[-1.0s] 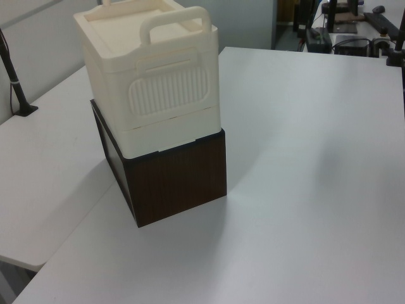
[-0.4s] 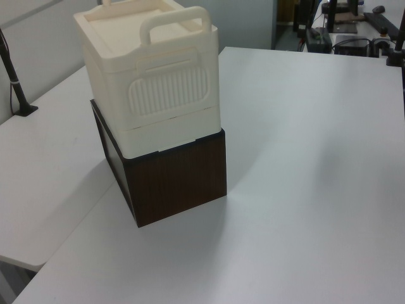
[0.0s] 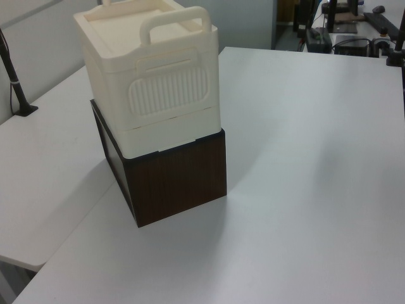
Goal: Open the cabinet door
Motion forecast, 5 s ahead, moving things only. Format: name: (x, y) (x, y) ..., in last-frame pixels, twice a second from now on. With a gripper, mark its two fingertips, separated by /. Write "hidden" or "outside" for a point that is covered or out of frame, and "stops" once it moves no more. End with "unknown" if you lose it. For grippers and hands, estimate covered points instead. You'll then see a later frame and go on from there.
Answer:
gripper: (309, 27)/(303, 37) (309, 27)/(303, 37) (309, 27)/(303, 37) (309, 27)/(303, 36) (307, 27)/(306, 38) (306, 28)/(310, 38) (304, 27)/(310, 38) (292, 30)/(297, 37) (275, 27)/(281, 34) (248, 36)/(255, 44) (228, 50)/(233, 57)

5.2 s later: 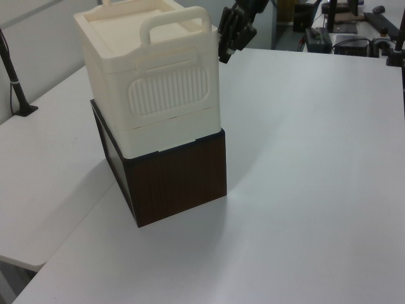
cream plastic cabinet door: hidden hidden hidden hidden (207, 56) (216, 48) (218, 42) (216, 39) stops
gripper: (220, 55)/(225, 61) (212, 61)/(216, 66) (213, 63)/(214, 65) (223, 60)/(225, 61) (243, 52)/(244, 54) (264, 30)/(266, 36) (277, 10)/(276, 17) outside outside (316, 14)/(309, 24) (315, 20)/(308, 30)

